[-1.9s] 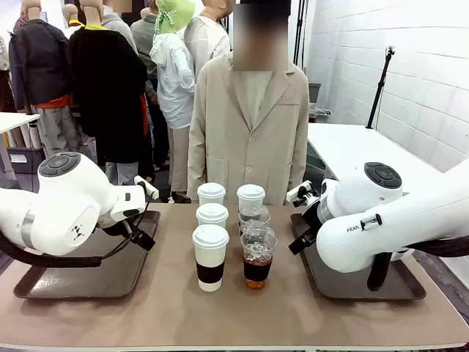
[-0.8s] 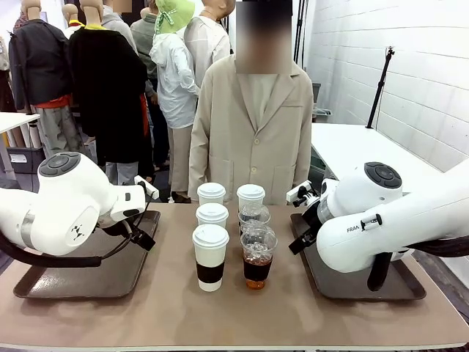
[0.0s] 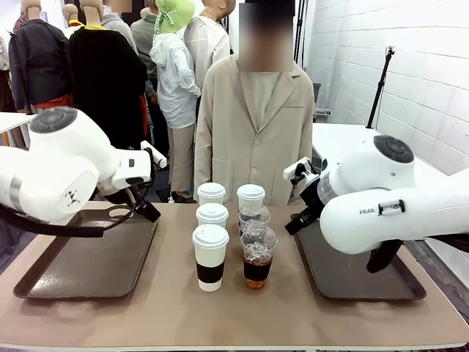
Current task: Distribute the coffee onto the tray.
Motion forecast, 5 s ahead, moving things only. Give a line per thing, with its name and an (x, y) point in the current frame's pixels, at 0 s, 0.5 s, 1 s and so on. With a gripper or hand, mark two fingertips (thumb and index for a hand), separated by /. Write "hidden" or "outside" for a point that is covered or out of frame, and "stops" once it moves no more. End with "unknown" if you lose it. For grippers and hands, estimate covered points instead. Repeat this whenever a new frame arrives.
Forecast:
white lidded coffee cup: (211, 210) (211, 210) (211, 210) (211, 210) (211, 210) (211, 210) (211, 210) (211, 210) (209, 207) (207, 202) (186, 187)
human hand: outside outside outside outside outside (191, 215)/(182, 224) (157, 171)/(145, 175) (208, 183)/(185, 184) (224, 185)/(200, 186) (219, 179)/(199, 183) (200, 164)/(178, 167)
robot's left gripper: (157, 223)/(135, 205) (158, 209)/(135, 192) (148, 204)/(127, 186) (140, 192)/(125, 175) (131, 182)/(117, 169) (133, 175)/(117, 162) stops
robot's right gripper: (310, 217)/(289, 232) (309, 197)/(287, 212) (311, 198)/(289, 210) (313, 185)/(295, 191) (310, 165)/(292, 168) (306, 165)/(289, 169) (308, 165)/(290, 170) (308, 165)/(290, 170) (308, 165)/(290, 170) (308, 165)/(290, 170) (318, 168)/(305, 177)

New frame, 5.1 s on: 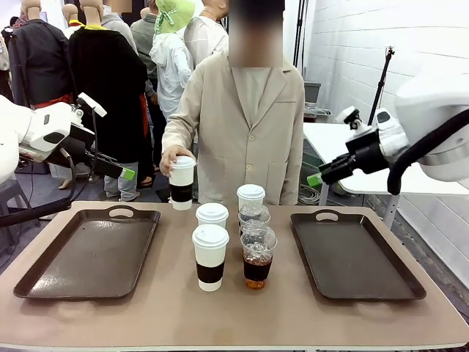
white lidded coffee cup: (181, 183) (138, 184) (95, 194) (78, 209) (71, 215) stops
human hand: (196, 161)/(173, 163) (155, 163)/(123, 159) (107, 177)/(78, 174) (92, 193)/(58, 187) (87, 198)/(46, 194) (119, 191)/(88, 188) (215, 194)/(209, 199) outside outside outside (202, 212)/(194, 219)
robot's right gripper: (319, 172)/(309, 182) (325, 203)/(326, 219) (327, 210)/(329, 228) (325, 210)/(328, 228) (319, 222)/(322, 242) (310, 241)/(316, 261) (309, 244)/(314, 264) (301, 245)/(306, 266) (285, 251)/(288, 272) (276, 256)/(279, 278) (269, 251)/(271, 272)

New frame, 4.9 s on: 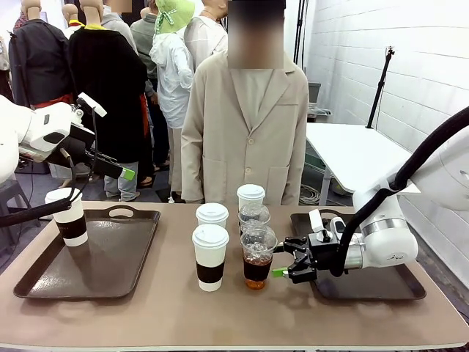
white lidded coffee cup: (212, 232) (212, 232) (212, 232) (212, 232) (210, 219) (204, 202) (180, 186) (141, 186) (102, 194) (86, 199) (86, 202)
clear iced coffee cup: (257, 257) (257, 257) (257, 257) (255, 258) (256, 256) (253, 254) (254, 253) (279, 238) (310, 228) (330, 233) (341, 248)
human hand: (202, 218)/(193, 224) (206, 188)/(198, 199) (230, 200)/(196, 203) (230, 211)/(199, 219) (226, 194)/(201, 207) (216, 177)/(198, 188) (193, 164)/(171, 174) (154, 167)/(126, 171) (115, 178)/(84, 177) (98, 184)/(65, 181) (96, 187)/(62, 183)
robot's right gripper: (270, 251)/(273, 272) (264, 253)/(266, 275) (259, 254)/(262, 275) (255, 255)/(259, 275) (255, 255)/(257, 273) (253, 253)/(252, 264) (253, 251)/(254, 263) (282, 223)/(284, 233) (309, 219)/(315, 230) (330, 235)/(338, 247) (336, 247)/(343, 261)

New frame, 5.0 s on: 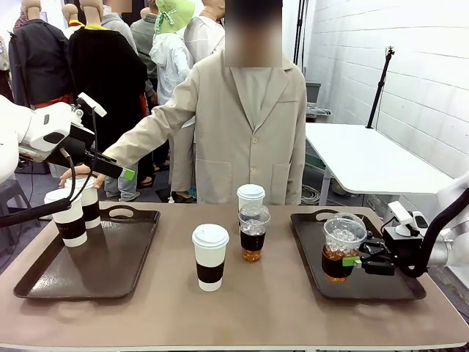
white lidded coffee cup: (210, 257) (210, 257) (210, 257) (210, 257) (210, 257) (210, 257) (210, 257) (210, 257) (212, 246) (204, 213) (163, 192)
clear iced coffee cup: (341, 248) (344, 253) (345, 256) (342, 257) (339, 259) stops
human hand: (96, 187)/(62, 183) (166, 202)/(149, 205) (207, 214)/(201, 221) (205, 220)/(199, 227) (205, 215)/(199, 223) (199, 197)/(192, 203) (215, 205)/(187, 212) (227, 221)/(197, 230) (229, 217)/(207, 224) (215, 184)/(197, 191) (176, 168)/(149, 174)
robot's right gripper: (336, 247)/(343, 261) (340, 259)/(346, 273) (340, 254)/(346, 267) (338, 255)/(343, 268) (336, 258)/(340, 270) (335, 258)/(341, 273) (341, 259)/(348, 278) (353, 259)/(359, 278) stops

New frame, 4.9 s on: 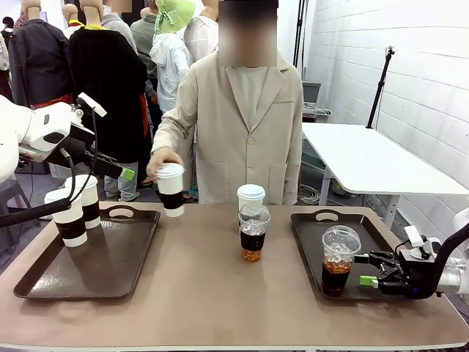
white lidded coffee cup: (171, 190) (132, 199) (107, 210) (100, 216) stops
human hand: (183, 166)/(158, 172) (147, 179)/(116, 179) (123, 194)/(91, 189) (120, 198)/(89, 189) (178, 187)/(162, 187) (220, 187)/(214, 191) (224, 194)/(218, 198) (219, 194)/(212, 198) (214, 197)/(208, 201) (213, 194)/(209, 199) (225, 178)/(218, 182)
robot's right gripper: (355, 260)/(360, 279) (360, 247)/(366, 264) (367, 223)/(371, 237) (361, 197)/(364, 209) (362, 191)/(364, 202) (360, 191)/(362, 202) (361, 191)/(363, 202) (335, 187)/(338, 198) (328, 188)/(330, 200) (321, 189)/(324, 201) (317, 196)/(322, 209)

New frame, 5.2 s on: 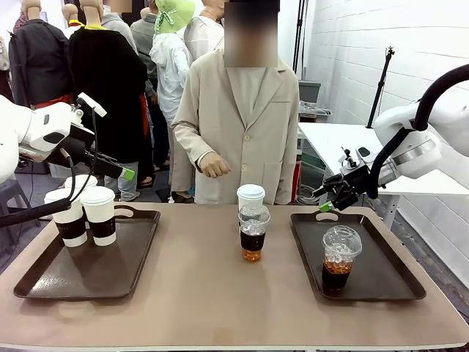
white lidded coffee cup: (250, 212) (250, 212) (249, 211) (247, 205) (233, 193) (202, 180) (149, 181) (120, 197) (115, 201) stops
human hand: (231, 170)/(222, 175) (255, 181)/(240, 185) (266, 186)/(250, 192) (260, 180)/(249, 188) (245, 170)/(232, 176) (214, 158)/(196, 163) (164, 163)/(137, 161) (136, 182)/(107, 176) (144, 188)/(117, 184) (210, 184)/(201, 190) (222, 188)/(217, 194)
robot's right gripper: (315, 196)/(321, 210) (315, 196)/(321, 209) (315, 196)/(321, 209) (304, 204)/(311, 217) (313, 198)/(320, 211) (324, 196)/(329, 209) (319, 198)/(325, 211) (300, 204)/(307, 218) (291, 207)/(298, 221) (291, 207)/(298, 221) (287, 212)/(294, 226)

